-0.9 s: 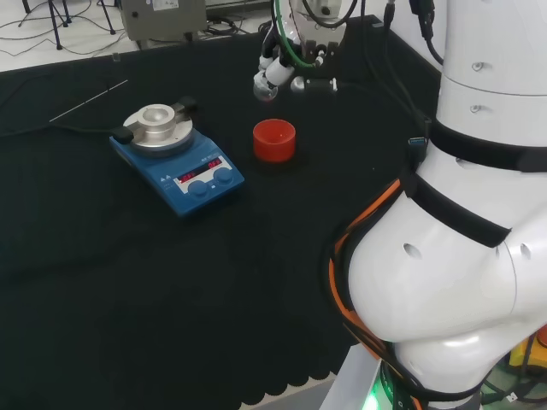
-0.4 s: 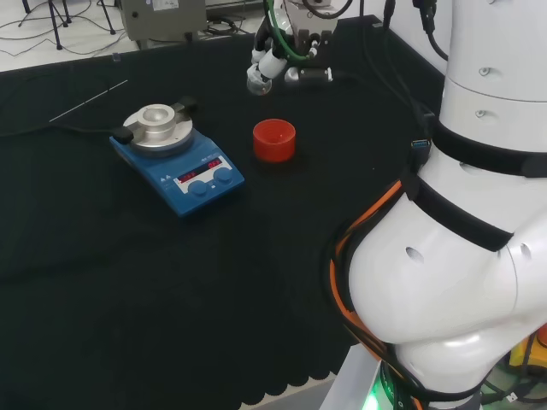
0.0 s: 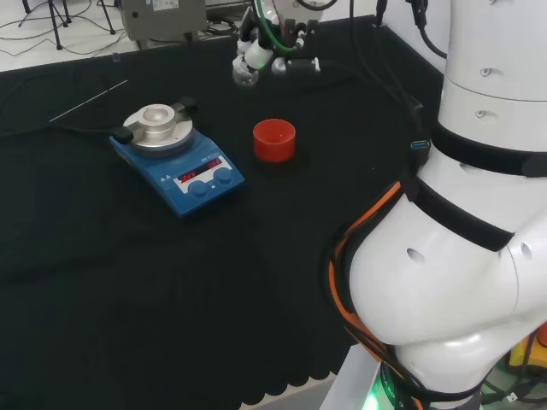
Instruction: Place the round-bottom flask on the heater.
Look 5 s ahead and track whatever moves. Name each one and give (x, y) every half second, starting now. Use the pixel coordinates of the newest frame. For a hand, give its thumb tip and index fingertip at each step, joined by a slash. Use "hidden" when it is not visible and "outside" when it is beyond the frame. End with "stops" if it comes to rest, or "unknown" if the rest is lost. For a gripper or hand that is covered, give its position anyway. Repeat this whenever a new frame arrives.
round-bottom glass flask: (244, 73) (214, 66) (186, 71) (166, 78) (155, 87) (152, 93) (152, 97) (153, 101) (153, 105) (155, 110) (156, 111)
robot hand: (243, 66)/(243, 55) (212, 59)/(211, 48) (184, 64)/(182, 53) (164, 71)/(161, 60) (152, 79)/(149, 69) (150, 86)/(146, 77) (150, 91)/(147, 82) (151, 95)/(148, 86) (153, 99)/(149, 89) (155, 101)/(151, 91) (152, 97)/(149, 82)

